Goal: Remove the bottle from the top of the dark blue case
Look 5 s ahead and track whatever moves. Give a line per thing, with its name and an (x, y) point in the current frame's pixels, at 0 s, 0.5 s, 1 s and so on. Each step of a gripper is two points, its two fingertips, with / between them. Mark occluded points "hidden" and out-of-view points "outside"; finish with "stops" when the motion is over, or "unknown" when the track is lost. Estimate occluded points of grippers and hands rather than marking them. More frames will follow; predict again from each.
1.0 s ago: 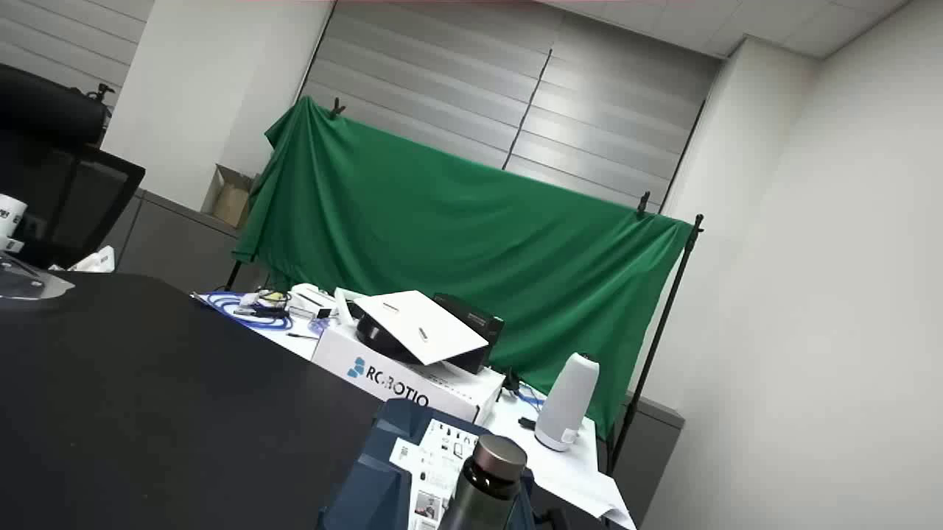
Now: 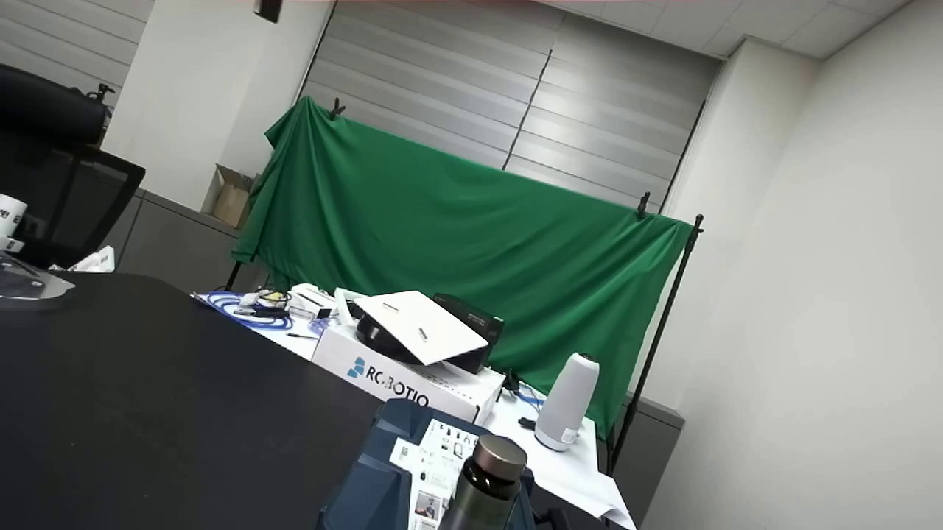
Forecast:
gripper: (263, 14)/outside (440, 130)/(378, 111) (553, 221)/(487, 201) (576, 309)/(510, 279) (586, 378)/(525, 338) (564, 435)/(522, 390) (525, 446)/(497, 407) (510, 451)/(482, 415) (517, 458)/(487, 421) (516, 467)/(486, 429) (511, 476)/(486, 444)

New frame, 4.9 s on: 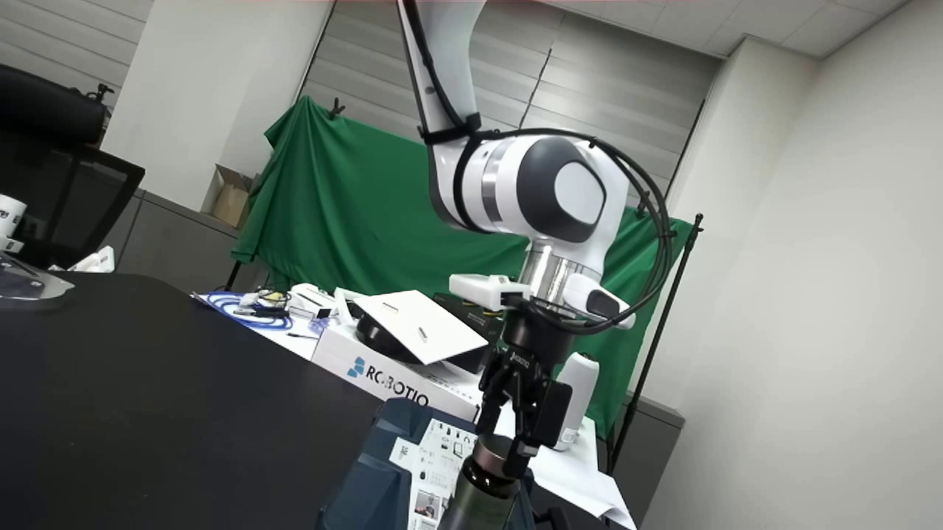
dark green bottle with metallic cap: (482, 501) (476, 456) (440, 405) (358, 343) (275, 281) (223, 300) (182, 347) (145, 392) (147, 398) (143, 411) (143, 412)
gripper: (514, 476)/(485, 438) (506, 467)/(485, 441) (491, 351)/(469, 334) (416, 254)/(391, 242) (308, 240)/(280, 228) (230, 279)/(197, 263) (195, 334)/(158, 315) (182, 371)/(145, 352) (184, 377)/(147, 358) (192, 382)/(146, 359) (208, 355)/(151, 327)

